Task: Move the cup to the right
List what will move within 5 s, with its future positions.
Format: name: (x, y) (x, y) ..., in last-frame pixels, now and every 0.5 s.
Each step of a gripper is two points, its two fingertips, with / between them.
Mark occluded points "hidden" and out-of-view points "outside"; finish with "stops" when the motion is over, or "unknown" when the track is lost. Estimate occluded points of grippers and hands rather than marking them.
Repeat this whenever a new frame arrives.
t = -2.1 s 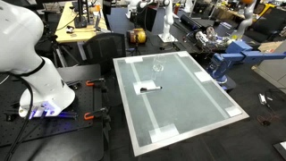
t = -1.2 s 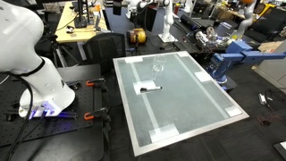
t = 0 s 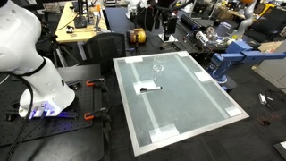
gripper: (167, 40)/(158, 29) (168, 47)/(160, 37) (167, 53)/(160, 43) (168, 57)/(161, 48) (168, 57)/(161, 48) (171, 61)/(164, 52) (171, 64)/(164, 56) (170, 66)/(163, 58) (168, 67)/(162, 59) (167, 67)/(161, 59) (165, 66)/(162, 62)

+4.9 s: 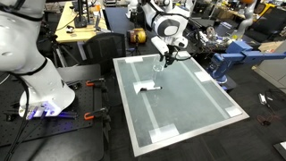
clear glass cup: (159, 63) (161, 64) (163, 65) (171, 69) (182, 77) (191, 85) (197, 92) (202, 97) (205, 100) (206, 102) (206, 103)
gripper: (166, 67)/(161, 61) (164, 65)/(163, 64) (165, 66)/(165, 65) (175, 71)/(175, 70) (186, 79)/(186, 79) (196, 88)/(195, 87) (202, 96)/(201, 95) (206, 102)/(205, 101) (207, 106)/(207, 105) (208, 108)/(208, 107) (211, 109)/(210, 105)

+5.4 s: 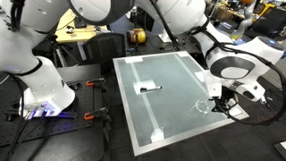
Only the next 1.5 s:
gripper: (214, 111)/(211, 101) (220, 107)/(215, 92) (222, 92)/(215, 78) (208, 75)/(200, 63)

